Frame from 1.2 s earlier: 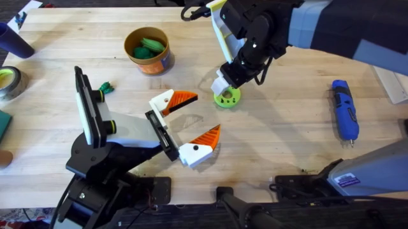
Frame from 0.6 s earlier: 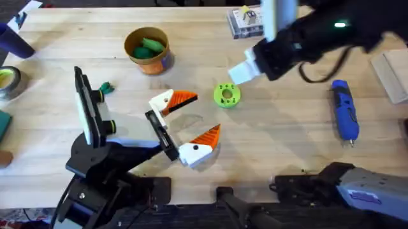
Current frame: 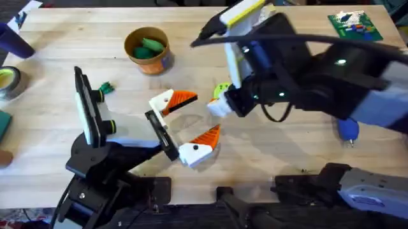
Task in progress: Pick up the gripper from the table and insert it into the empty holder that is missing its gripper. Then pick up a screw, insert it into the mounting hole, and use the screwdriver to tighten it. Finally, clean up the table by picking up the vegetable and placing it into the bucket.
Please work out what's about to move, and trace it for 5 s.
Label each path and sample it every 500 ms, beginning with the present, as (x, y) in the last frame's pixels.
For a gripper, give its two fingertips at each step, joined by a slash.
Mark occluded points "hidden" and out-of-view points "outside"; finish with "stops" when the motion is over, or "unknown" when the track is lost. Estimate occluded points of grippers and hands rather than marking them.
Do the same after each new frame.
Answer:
robot's left gripper: (198, 98)/(220, 126) (198, 98)/(220, 126) (198, 98)/(220, 126) (198, 98)/(220, 126) (198, 98)/(220, 126) (200, 99)/(221, 128) (204, 102)/(223, 135) stops
robot's right gripper: (214, 102)/(232, 88) (217, 104)/(226, 97) (220, 103)/(223, 101) (222, 102)/(222, 102) (232, 86)/(232, 86) (205, 64)/(205, 64) (175, 87)/(175, 87) (170, 97)/(170, 97) (172, 98)/(172, 98) (170, 100)/(170, 100) (169, 102)/(169, 102)

